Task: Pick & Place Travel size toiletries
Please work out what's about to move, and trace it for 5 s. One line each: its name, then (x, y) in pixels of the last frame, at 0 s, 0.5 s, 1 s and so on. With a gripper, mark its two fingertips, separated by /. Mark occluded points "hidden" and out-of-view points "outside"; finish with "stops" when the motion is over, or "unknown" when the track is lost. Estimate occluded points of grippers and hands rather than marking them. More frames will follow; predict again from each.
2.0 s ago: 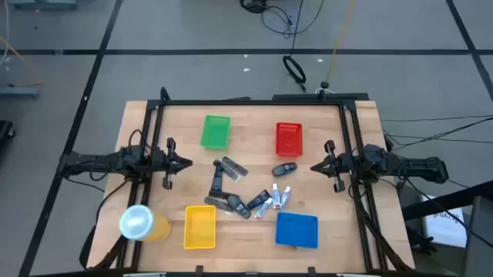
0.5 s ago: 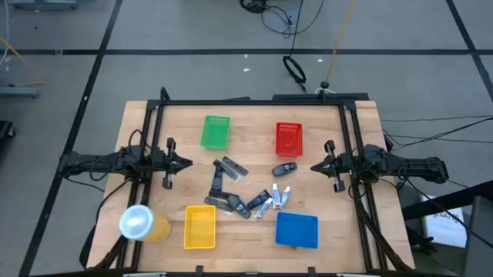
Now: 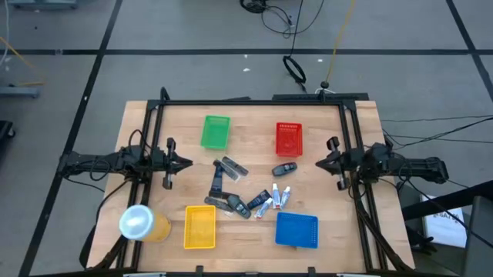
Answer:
grey roll-on bottle: (284, 169) (284, 169) (284, 169) (284, 169) hidden (283, 166) (284, 149) (285, 141) stops
robot's left gripper: (194, 163)/(193, 164) (193, 162)/(193, 163) (186, 152)/(186, 154) (187, 151)/(188, 153) (188, 152)/(188, 153) (188, 152)/(188, 153) (188, 152)/(188, 153) (188, 152)/(188, 153) (188, 152)/(188, 153) (191, 147)/(191, 148) (211, 153)/(212, 154)
robot's right gripper: (315, 165)/(315, 165) (310, 172)/(310, 172) (287, 180)/(286, 177) (280, 181)/(279, 168) (281, 178)/(279, 167) (279, 179)/(278, 171) (271, 136)/(276, 128) (278, 127)/(284, 122) (278, 131)/(283, 126) (265, 165)/(266, 156) (258, 176)/(260, 167)

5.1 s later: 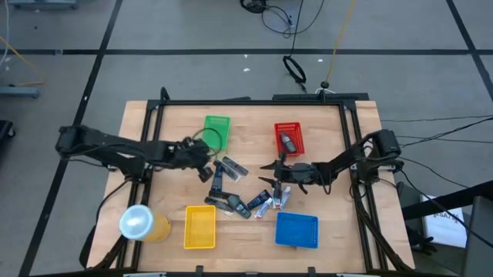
dark grey tube: (217, 179) (217, 179) (217, 179) (217, 179) (218, 177) (222, 153) hidden hidden hidden (220, 137) (220, 137)
robot's left gripper: (212, 158)/(213, 159) (213, 182)/(218, 185) (213, 175)/(223, 178) (216, 177)/(223, 179) (218, 179)/(222, 180) (220, 126)/(224, 128) (219, 130)/(222, 132) (216, 132)/(223, 135) (219, 128)/(227, 133) (240, 153)/(243, 161) (252, 173)/(253, 182)

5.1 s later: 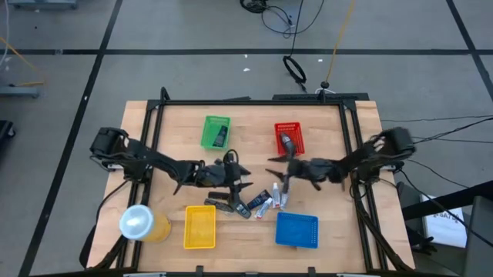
small toothpaste tube: (284, 198) (284, 198) (284, 198) (283, 197) (283, 199) (291, 214) (297, 227) (295, 229) stops
robot's left gripper: (252, 175)/(254, 184) (249, 169)/(253, 176) (251, 166)/(254, 173) (252, 164)/(255, 171) (252, 163)/(255, 170) (251, 162)/(254, 170) (251, 166)/(254, 173) (251, 166)/(254, 173) (246, 167)/(248, 176) (217, 174)/(219, 183) (240, 164)/(240, 165)
robot's right gripper: (266, 168)/(268, 159) (294, 167)/(294, 160) (293, 194)/(291, 185) (288, 199)/(282, 188) (286, 189)/(286, 187) (297, 205)/(296, 204) (300, 231)/(300, 230) (304, 230)/(305, 226) (287, 219)/(285, 208) (272, 185)/(273, 176) (267, 178)/(268, 170)

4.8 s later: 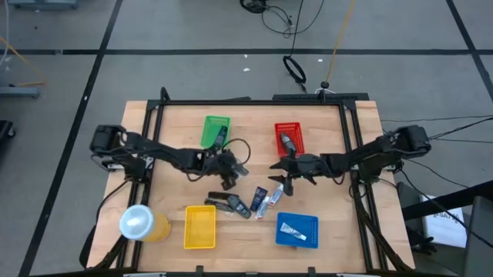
black comb in wrapper: (235, 166) (243, 172) (242, 169) (251, 172) (259, 174) (263, 174) stops
robot's left gripper: (235, 164)/(237, 169) (254, 171)/(254, 171) (247, 167)/(247, 167) (261, 174)/(261, 174) (255, 179)/(255, 179) (253, 175)/(253, 175) (255, 181)/(255, 181) stops
robot's right gripper: (268, 177)/(269, 168) (268, 181)/(269, 172) (269, 179)/(270, 170) (270, 182)/(271, 172) (267, 179)/(269, 167) (263, 184)/(264, 174) (262, 183)/(265, 175) (275, 178)/(276, 169) (297, 169)/(299, 162) (286, 172)/(288, 165) (272, 181)/(275, 176)

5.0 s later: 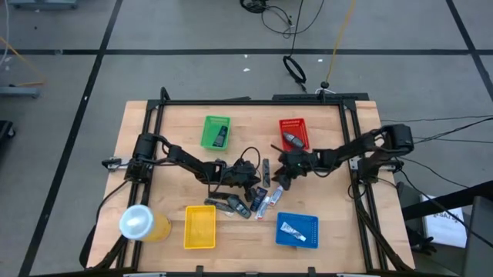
robot's left gripper: (259, 181)/(259, 181) (262, 179)/(262, 179) (265, 182)/(265, 182) (267, 181)/(267, 181) (259, 175)/(259, 177) (259, 154)/(264, 165) (264, 155)/(268, 164) (259, 161)/(264, 172) (264, 163)/(270, 174) (264, 165)/(270, 173) (267, 170)/(268, 170)
robot's right gripper: (272, 181)/(275, 176) (271, 184)/(275, 177) (268, 183)/(272, 177) (271, 179)/(272, 178) (269, 173)/(269, 173) (266, 171)/(266, 171) (269, 169)/(269, 169) stops

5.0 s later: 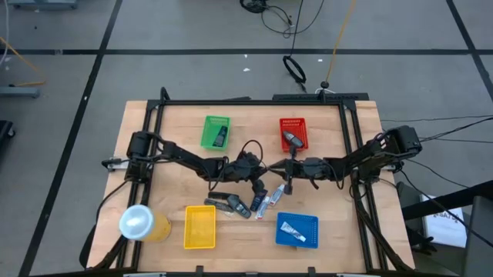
navy blue tube: (259, 199) (259, 199) (259, 199) (259, 199) (259, 199) (259, 199) (259, 199) (259, 199) (260, 198) (263, 193) (266, 188)
black comb in wrapper: (270, 167) (246, 171) (205, 213) (199, 222) (202, 225) stops
grey roll-on bottle: (239, 206) (239, 206) (239, 206) (239, 206) (239, 206) (239, 206) (239, 206) (239, 206) (239, 206) (242, 204) (248, 187)
robot's left gripper: (267, 170)/(268, 170) (241, 174)/(241, 174) (193, 220)/(193, 221) (190, 226)/(191, 226) (193, 219)/(198, 223) (190, 211)/(200, 221) (227, 180)/(232, 191) (230, 166)/(233, 176) (242, 193)/(238, 205) (239, 197)/(234, 212) (243, 181)/(243, 190)
robot's right gripper: (268, 169)/(269, 167) (274, 167)/(276, 153) (281, 165)/(283, 152) (281, 165)/(283, 153) (281, 165)/(282, 153) (281, 166)/(282, 154) (280, 167)/(282, 155) (280, 167)/(282, 155) (280, 168)/(281, 157) (280, 168)/(281, 156) (280, 174)/(281, 160)

